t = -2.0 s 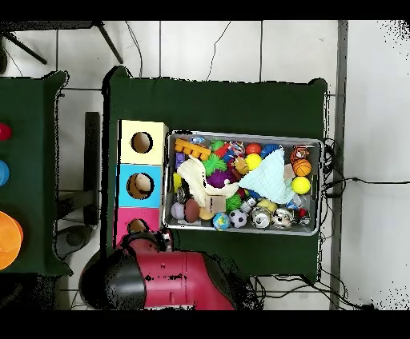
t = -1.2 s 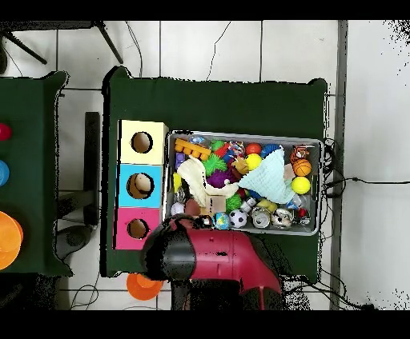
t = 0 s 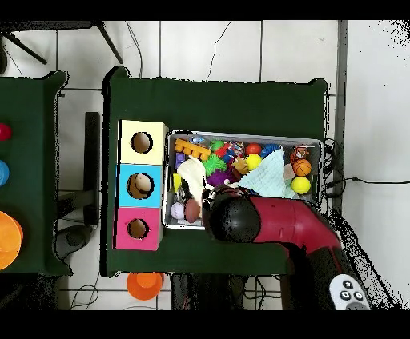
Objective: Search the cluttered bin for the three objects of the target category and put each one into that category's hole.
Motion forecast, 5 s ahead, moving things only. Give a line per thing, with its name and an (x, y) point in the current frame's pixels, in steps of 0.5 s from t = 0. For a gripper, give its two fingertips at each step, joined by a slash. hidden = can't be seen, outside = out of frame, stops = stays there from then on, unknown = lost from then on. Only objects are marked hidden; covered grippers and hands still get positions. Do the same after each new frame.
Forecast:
robot gripper: (224, 205)/(242, 207) (237, 194)/(255, 197) (234, 191)/(252, 194) (235, 189)/(253, 192) (235, 185)/(253, 188) (235, 177)/(253, 180) (233, 172)/(251, 175) (230, 171)/(248, 174) (230, 170)/(248, 173) (230, 169)/(248, 172) (228, 166)/(246, 169)

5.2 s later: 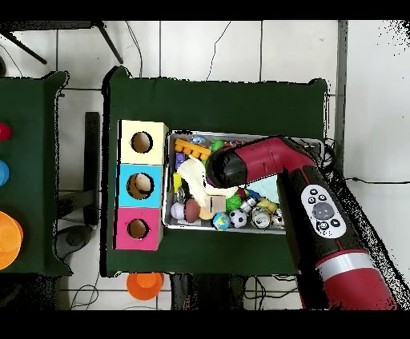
robot gripper: (227, 165)/(245, 168) (228, 165)/(246, 168) (229, 165)/(247, 168) (230, 166)/(248, 169) (230, 166)/(248, 169) (231, 166)/(249, 169) (233, 166)/(247, 169) (236, 166)/(245, 169) (236, 167)/(244, 170) (234, 169)/(242, 172) (231, 171)/(239, 173)

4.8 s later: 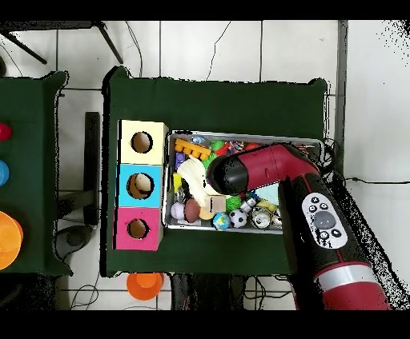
robot gripper: (232, 170)/(240, 173) (230, 171)/(238, 174) (217, 176)/(225, 176) (193, 180)/(200, 176) (168, 187)/(174, 181) (152, 195)/(156, 189) (141, 211)/(145, 205) (138, 223)/(142, 217) (136, 228)/(140, 222) stops

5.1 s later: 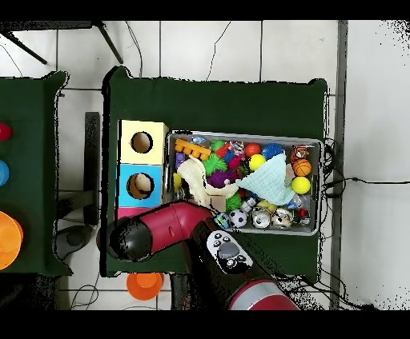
robot gripper: (135, 229)/(138, 223) (133, 230)/(136, 224) (132, 232)/(138, 222) (130, 237)/(139, 223) (127, 241)/(136, 227) (128, 242)/(136, 228) (130, 240)/(136, 230) (131, 237)/(135, 231) (131, 235)/(134, 231) stops

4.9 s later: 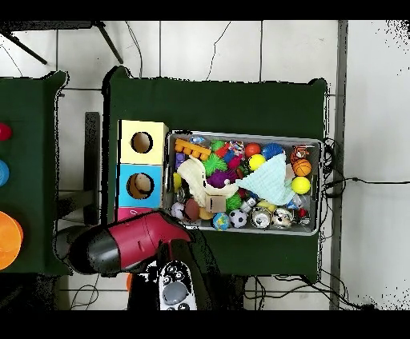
robot gripper: (131, 233)/(134, 230) (132, 231)/(135, 227) (134, 229)/(136, 225) (135, 229)/(138, 225) (137, 228)/(140, 224) (141, 228)/(143, 224) (140, 228)/(142, 225) (134, 230)/(136, 226) (129, 228)/(132, 224) (123, 222)/(125, 218) (141, 214)/(144, 210)

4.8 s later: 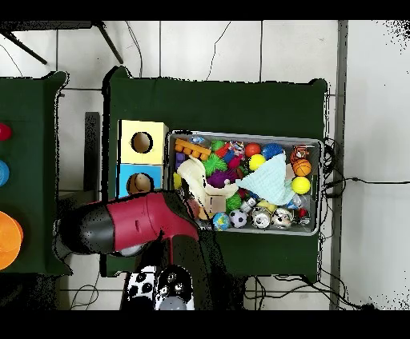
robot gripper: (122, 218)/(125, 214) (170, 208)/(173, 204) (213, 199)/(217, 196) (241, 190)/(248, 190) (249, 180)/(261, 180) (248, 172)/(263, 172) (245, 169)/(262, 169) (245, 169)/(262, 169) (243, 167)/(260, 167) (241, 168)/(258, 168) (242, 176)/(259, 176)

